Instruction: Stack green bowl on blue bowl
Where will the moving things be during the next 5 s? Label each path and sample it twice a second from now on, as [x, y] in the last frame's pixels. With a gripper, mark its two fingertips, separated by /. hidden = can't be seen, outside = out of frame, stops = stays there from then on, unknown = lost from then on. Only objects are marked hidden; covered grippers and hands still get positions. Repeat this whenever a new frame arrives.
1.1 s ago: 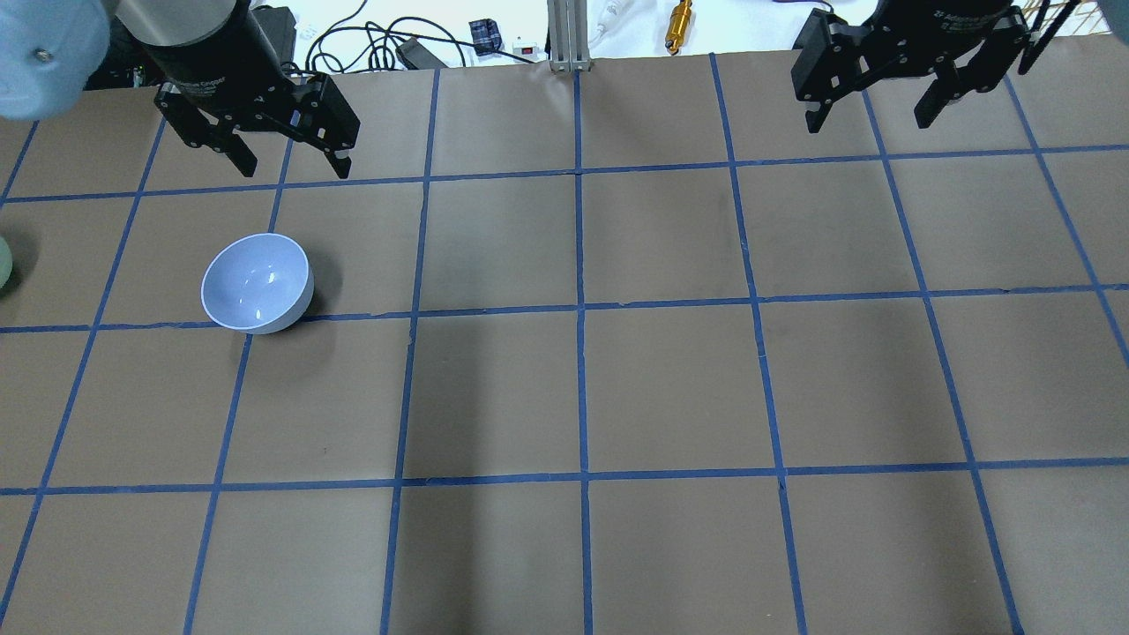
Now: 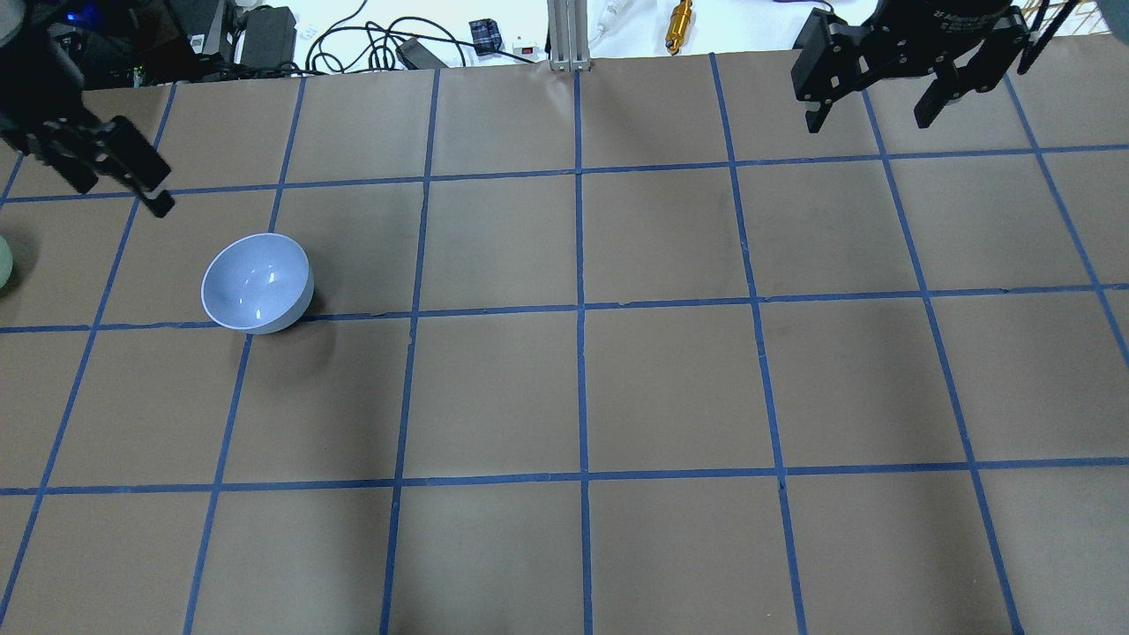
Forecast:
green bowl: [2, 263] [2, 263] [2, 263] [2, 263] [1, 263] [0, 263] [0, 263] [0, 263] hidden [0, 224] [88, 222]
robot's left gripper: [96, 192]/[169, 212] outside outside outside outside outside outside outside outside outside [47, 278]/[47, 282]

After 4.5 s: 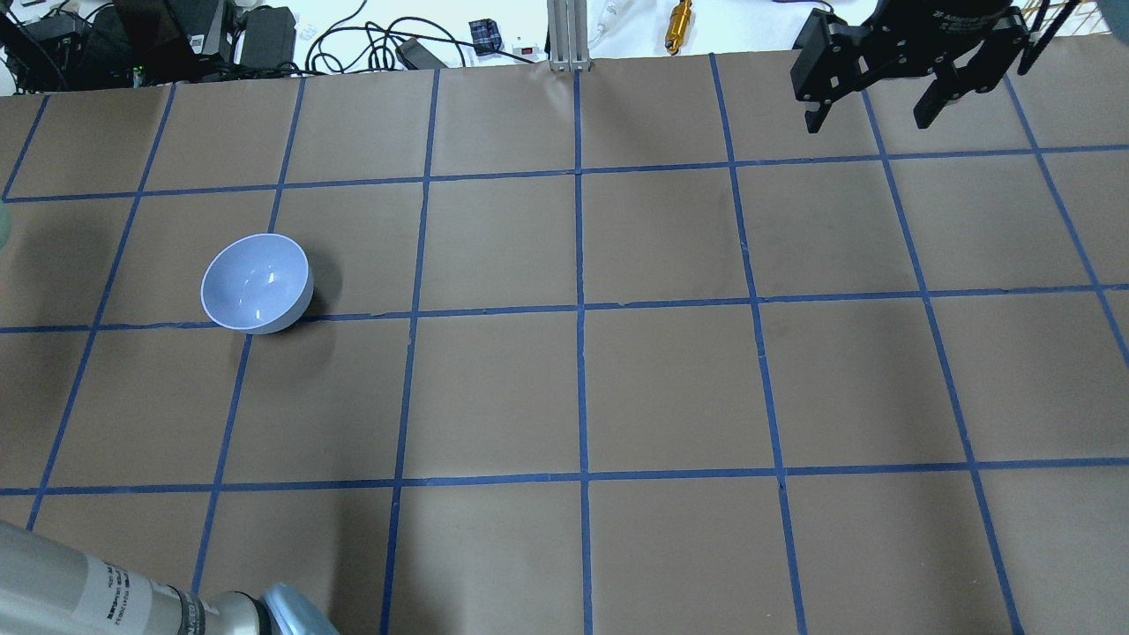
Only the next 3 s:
green bowl: [0, 224] [88, 222] [172, 223] [218, 254] [255, 279] stops
robot's left gripper: outside [47, 278]/[47, 282] [173, 283]/[173, 287] [234, 308]/[234, 312] [239, 297]/[246, 326] [185, 243]/[209, 300] [158, 205]/[217, 244]

